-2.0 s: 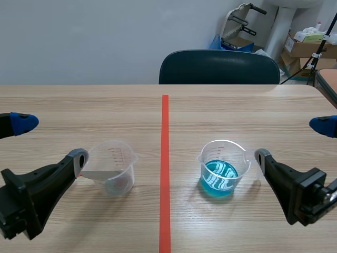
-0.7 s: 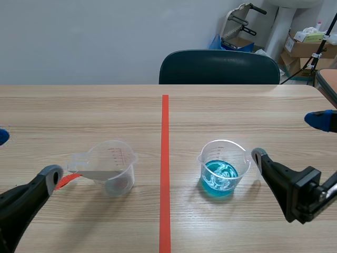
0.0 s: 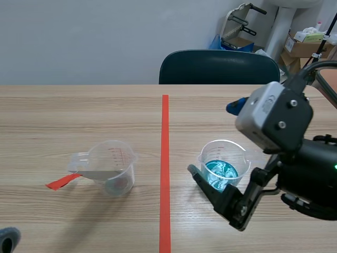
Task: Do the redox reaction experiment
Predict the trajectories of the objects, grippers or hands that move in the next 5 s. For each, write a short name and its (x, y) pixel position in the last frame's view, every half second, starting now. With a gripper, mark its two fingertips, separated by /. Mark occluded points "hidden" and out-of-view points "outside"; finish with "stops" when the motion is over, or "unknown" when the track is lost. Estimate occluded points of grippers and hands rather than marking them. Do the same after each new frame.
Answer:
metal strip with red tape tab: (92, 177) (92, 177) (92, 177) (92, 177) (92, 177) hidden (86, 142) (78, 110) (62, 85) stops
robot's right gripper: (191, 165)/(225, 109) (127, 199)/(147, 129) (88, 194)/(99, 127) (61, 188)/(70, 124) (57, 168)/(63, 132) (64, 148)/(64, 146) (58, 104)/(59, 102) (42, 53)/(43, 52) (16, 22)/(17, 20) stops

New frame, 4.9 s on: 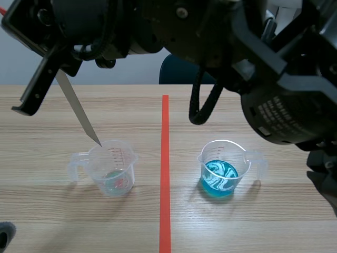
metal strip with red tape tab: (63, 84) (63, 84) (63, 84) (63, 84) (63, 84) (63, 84) (76, 92) (129, 87) (196, 94) (227, 91) (238, 91)
robot's right gripper: (16, 22)/(17, 20) (16, 22)/(17, 20) (16, 22)/(17, 20) (16, 22)/(17, 20) (16, 22)/(17, 20) (16, 22)/(17, 20) (43, 36)/(44, 35) (105, 30)/(106, 28) (186, 43)/(186, 41) (227, 40)/(227, 38) (230, 41)/(230, 39)

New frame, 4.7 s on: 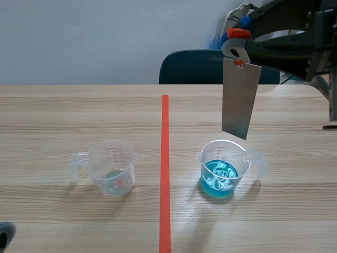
robot's left gripper: outside outside outside outside outside outside outside outside outside outside/(0, 188) (84, 132)/(84, 132)

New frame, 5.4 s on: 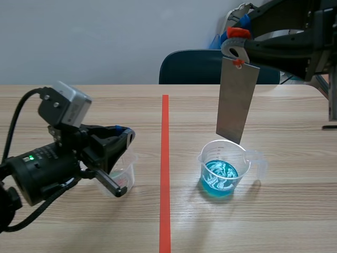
robot's left gripper: (127, 130)/(127, 130) (180, 125)/(180, 125) (197, 128)/(197, 128) (194, 129)/(194, 129) (158, 146)/(158, 146) (137, 172)/(139, 174) (127, 163)/(149, 186) (121, 158)/(156, 194) stops

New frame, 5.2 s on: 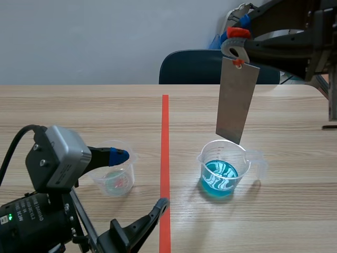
metal strip with red tape tab: (236, 92) (236, 92) (236, 92) (236, 92) (235, 96) (231, 115) (227, 134) (226, 156) (226, 167) stops
robot's right gripper: (229, 41)/(229, 39) (229, 41)/(229, 39) (229, 41)/(229, 39) (229, 41)/(229, 39) (229, 41)/(229, 39) (226, 41)/(226, 39) (220, 87)/(220, 85) (219, 134)/(219, 132) (222, 156)/(222, 155) stops

